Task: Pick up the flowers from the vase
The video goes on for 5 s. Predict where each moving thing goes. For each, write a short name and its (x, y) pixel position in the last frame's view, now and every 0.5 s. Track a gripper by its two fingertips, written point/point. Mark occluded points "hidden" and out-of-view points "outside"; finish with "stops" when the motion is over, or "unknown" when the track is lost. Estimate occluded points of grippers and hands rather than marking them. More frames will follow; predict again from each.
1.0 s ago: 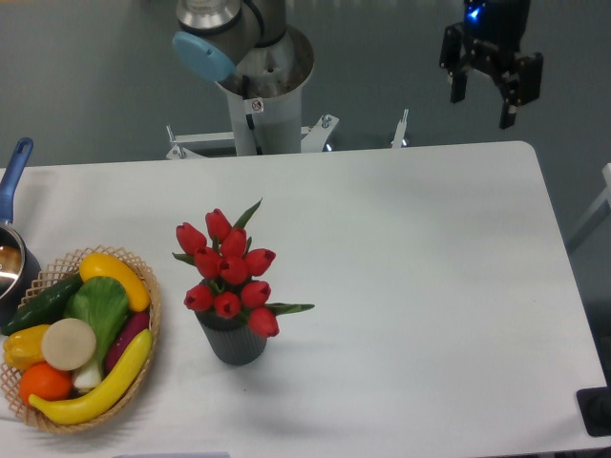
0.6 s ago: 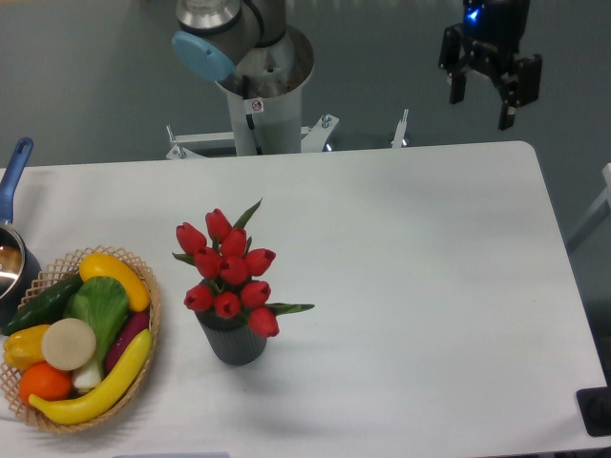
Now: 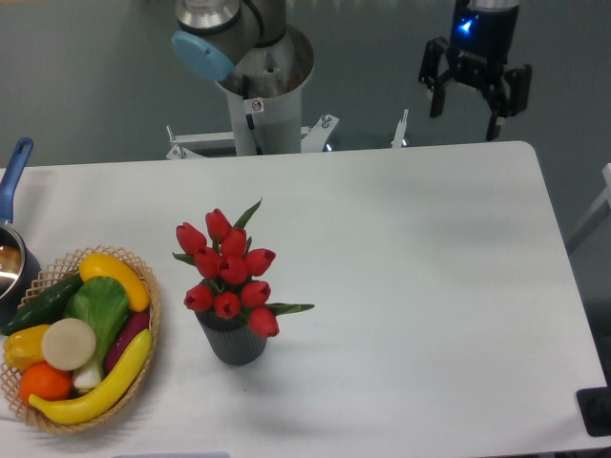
gripper: (490, 136)/(437, 116) (449, 161)/(397, 138) (402, 196)/(348, 168) (345, 231)/(297, 196) (316, 261)/(272, 222) (285, 294)/(244, 252) (271, 302)/(231, 257) (263, 309)/(225, 263) (256, 315)/(219, 268) (247, 312)/(219, 277) (242, 310)/(222, 285)

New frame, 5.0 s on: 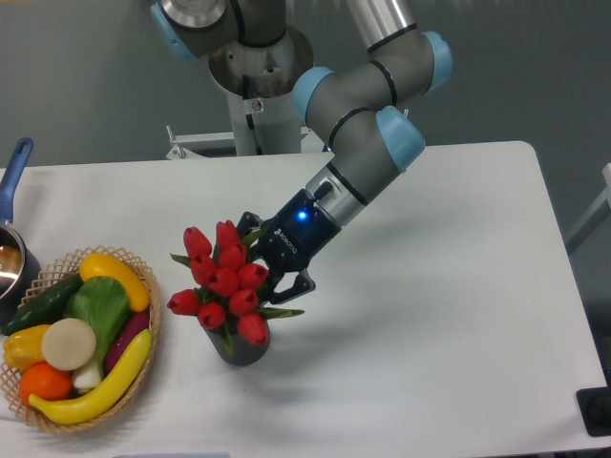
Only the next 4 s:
red tulip bouquet: (229, 286) (229, 285) (232, 278) (238, 258) (256, 230) (271, 211) (317, 187) (377, 186) (417, 186)
gripper: (242, 310)/(222, 285) (243, 309)/(224, 285) (244, 303)/(225, 281) (241, 285)/(220, 262) (260, 261)/(236, 238) (264, 246)/(239, 222) (303, 217)/(274, 191) (354, 211)/(322, 187) (424, 226)/(390, 204)

